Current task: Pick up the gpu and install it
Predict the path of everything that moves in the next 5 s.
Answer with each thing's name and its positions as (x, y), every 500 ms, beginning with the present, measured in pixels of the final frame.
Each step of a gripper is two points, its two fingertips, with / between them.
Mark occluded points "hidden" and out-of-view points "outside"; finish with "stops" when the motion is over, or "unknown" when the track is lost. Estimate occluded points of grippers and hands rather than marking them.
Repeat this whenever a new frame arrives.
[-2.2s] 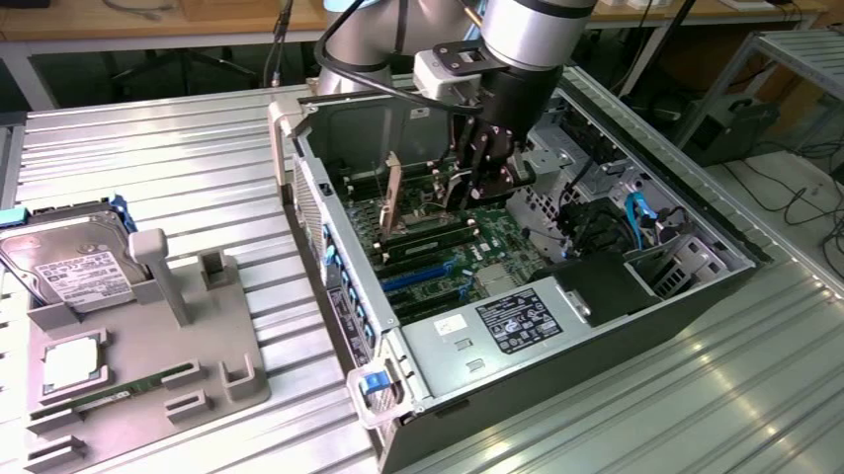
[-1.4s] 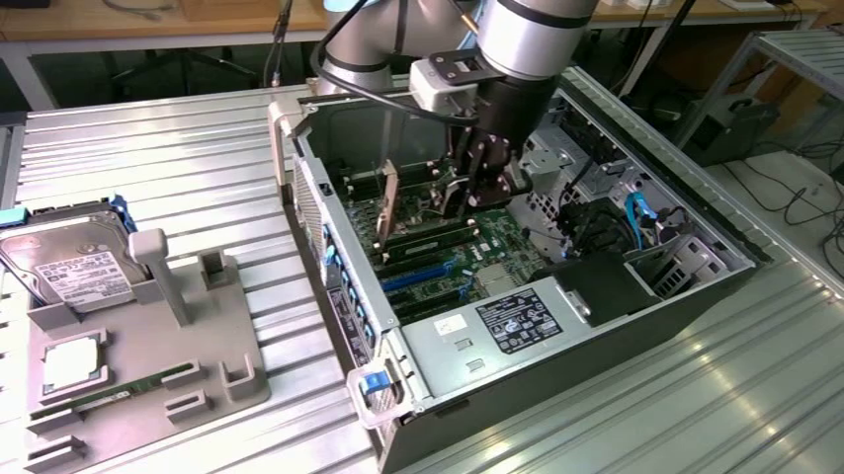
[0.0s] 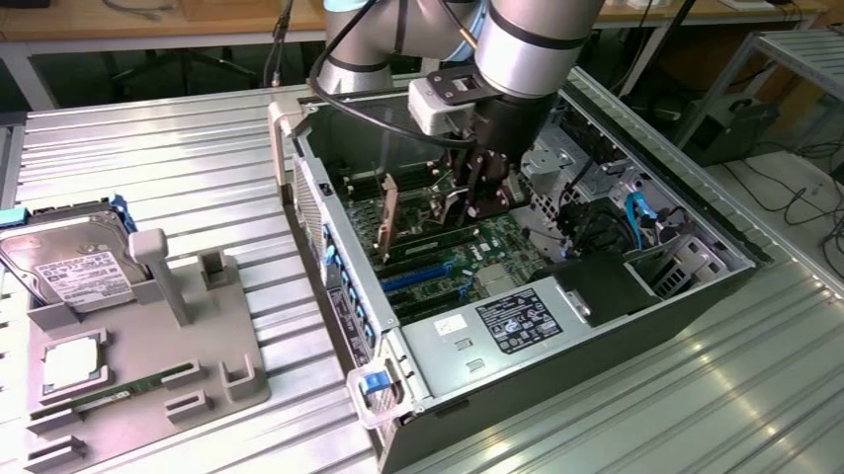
graphics card with metal bracket: (450, 205) (449, 207) (448, 209) (448, 209) (448, 209) (448, 209) (447, 213) (446, 216) (444, 219) (441, 222) (439, 225)
gripper: (458, 208)/(465, 220) (458, 209)/(465, 221) (458, 211)/(465, 223) (458, 211)/(465, 223) (458, 211)/(465, 223) (458, 211)/(465, 223) (458, 216)/(465, 228) (456, 219)/(464, 231) (454, 222)/(461, 234) (454, 223)/(460, 235) (449, 228)/(455, 240)

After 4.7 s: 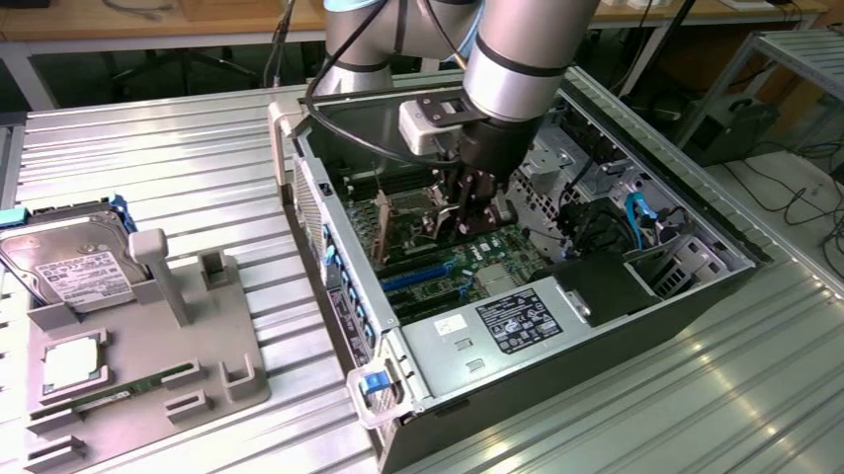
graphics card with metal bracket: (440, 222) (437, 227) (433, 232) (429, 243) (424, 254) stops
gripper: (451, 225)/(457, 237) (448, 230)/(454, 242) (442, 235)/(449, 247) (434, 247)/(441, 259) (429, 256)/(435, 268) stops

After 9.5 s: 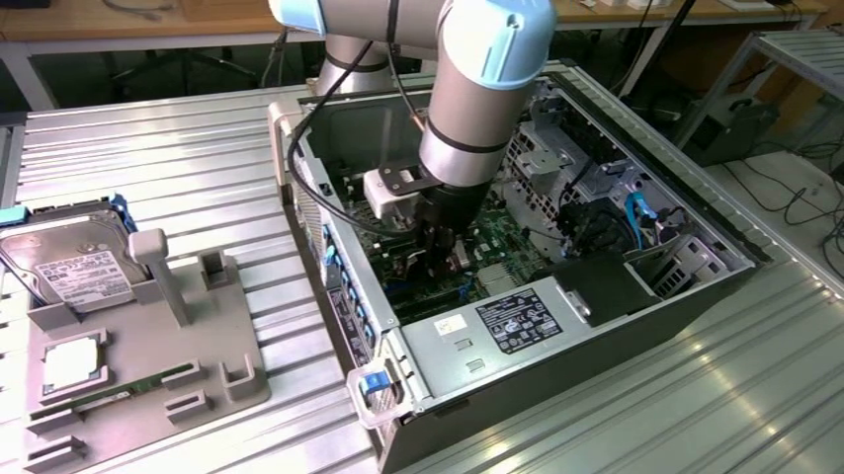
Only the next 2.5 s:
gripper: (421, 261)/(429, 277) (424, 251)/(433, 267) (427, 238)/(437, 255) (430, 230)/(440, 246) (433, 235)/(436, 241) (435, 238)/(435, 238)

